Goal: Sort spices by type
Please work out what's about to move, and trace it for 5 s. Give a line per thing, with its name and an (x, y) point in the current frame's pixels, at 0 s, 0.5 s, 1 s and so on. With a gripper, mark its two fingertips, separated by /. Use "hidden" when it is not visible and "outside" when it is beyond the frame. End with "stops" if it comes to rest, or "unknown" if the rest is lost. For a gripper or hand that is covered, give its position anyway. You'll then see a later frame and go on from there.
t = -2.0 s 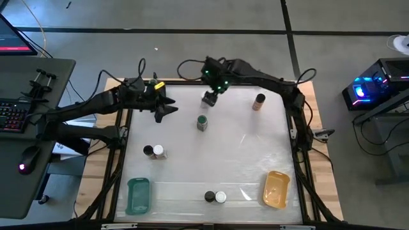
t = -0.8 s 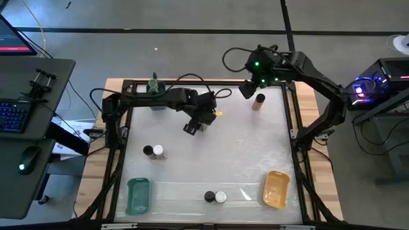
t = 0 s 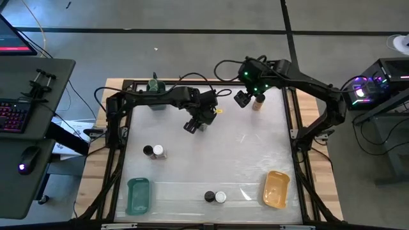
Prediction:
green-capped spice jar: (202, 123) (202, 123) (202, 123) (202, 122) (203, 120) (174, 84) hidden (160, 96) stops
robot's left gripper: (207, 117)/(202, 125) (206, 117)/(201, 125) (204, 118)/(199, 125) (204, 119)/(199, 126) (202, 115)/(200, 121) (172, 81)/(175, 86) (157, 92)/(162, 95) (152, 97)/(158, 98) stops

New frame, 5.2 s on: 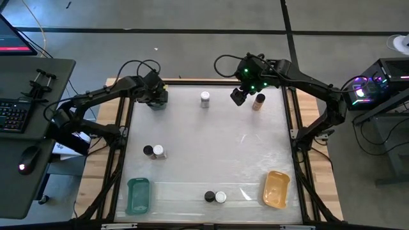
robot's left gripper: (151, 100)/(159, 100) (151, 100)/(159, 100) (149, 101)/(160, 101) (159, 91)/(169, 91) (158, 87)/(169, 88) (171, 89)/(176, 89) (168, 91)/(168, 91) (170, 96)/(170, 96) (167, 97)/(167, 97) (166, 101)/(166, 101) (161, 102)/(161, 102)

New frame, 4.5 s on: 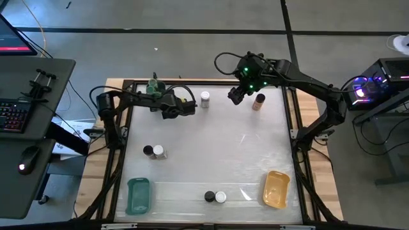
robot's left gripper: (166, 101)/(166, 101) (161, 102)/(161, 102) (161, 103)/(161, 103) (157, 103)/(157, 103) (161, 107)/(161, 107) (163, 102)/(163, 102) (158, 102)/(158, 102) (166, 104)/(166, 104) (171, 92)/(171, 92) (171, 99)/(171, 99) (173, 134)/(173, 135)
robot's right gripper: (228, 97)/(235, 91) (227, 96)/(234, 90) (227, 96)/(234, 90) (227, 96)/(234, 90) (226, 95)/(233, 89) (226, 95)/(233, 90) (226, 95)/(233, 90) (225, 94)/(233, 89) (224, 84)/(230, 78) (226, 80)/(232, 73) (222, 92)/(222, 82)

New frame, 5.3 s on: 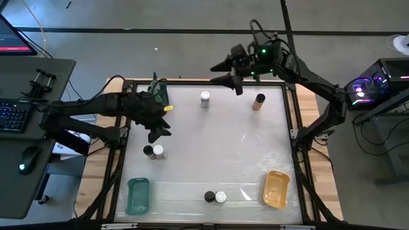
white-capped spice jar: (160, 152) (160, 152) (160, 152) (160, 152) (160, 152) (160, 152) (160, 152) (162, 152) (172, 152) (192, 150) (211, 150)
robot's left gripper: (170, 128)/(171, 134) (169, 127)/(168, 138) (170, 137)/(169, 150) (160, 149)/(159, 163) (156, 141)/(155, 154) (158, 142)/(156, 154) (159, 145)/(158, 157) (160, 146)/(159, 156) (175, 146)/(174, 153) (196, 146)/(195, 153) (207, 146)/(205, 154)
robot's right gripper: (211, 81)/(210, 71) (212, 109)/(216, 98) (222, 148)/(222, 132) (218, 157)/(219, 140) (220, 165)/(225, 149) (211, 164)/(217, 150) (211, 163)/(216, 149) (211, 163)/(216, 149) (211, 163)/(216, 148) (218, 155)/(224, 140) (227, 148)/(235, 134)

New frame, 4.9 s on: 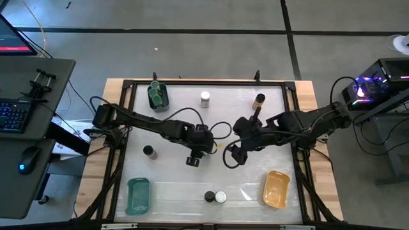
white-capped spice jar: (210, 149) (214, 150) (214, 150) (214, 150) (214, 151) (216, 156) (216, 157) (216, 157) (215, 158) (210, 152) (203, 144)
robot's left gripper: (206, 146)/(204, 154) (212, 143)/(209, 155) (193, 132)/(193, 145) (173, 130)/(176, 140) (174, 132)/(177, 142) (173, 132)/(177, 142) (173, 131)/(177, 141) (173, 128)/(178, 137) (173, 128)/(178, 138) (173, 127)/(178, 137) (173, 125)/(178, 134)
robot's right gripper: (227, 149)/(235, 134) (228, 149)/(235, 135) (226, 151)/(232, 136) (219, 157)/(214, 142) (223, 155)/(213, 144) (220, 152)/(210, 141) (212, 155)/(218, 142) (207, 154)/(219, 146) (207, 155)/(216, 149) (199, 140)/(205, 135) (190, 139)/(196, 135)

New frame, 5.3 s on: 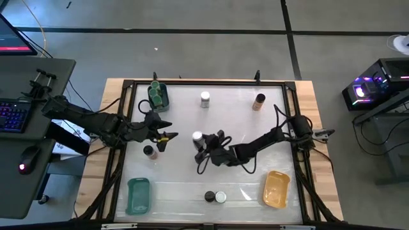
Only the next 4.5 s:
white-capped spice jar: (199, 140) (197, 147) stops
robot's right gripper: (193, 141)/(199, 135) (191, 149)/(196, 140) (194, 154)/(198, 144) (204, 159)/(205, 148) (197, 147)/(197, 136) (193, 145)/(199, 138) (193, 149)/(200, 142) (192, 151)/(197, 141) (192, 155)/(192, 144) (190, 153)/(190, 142)

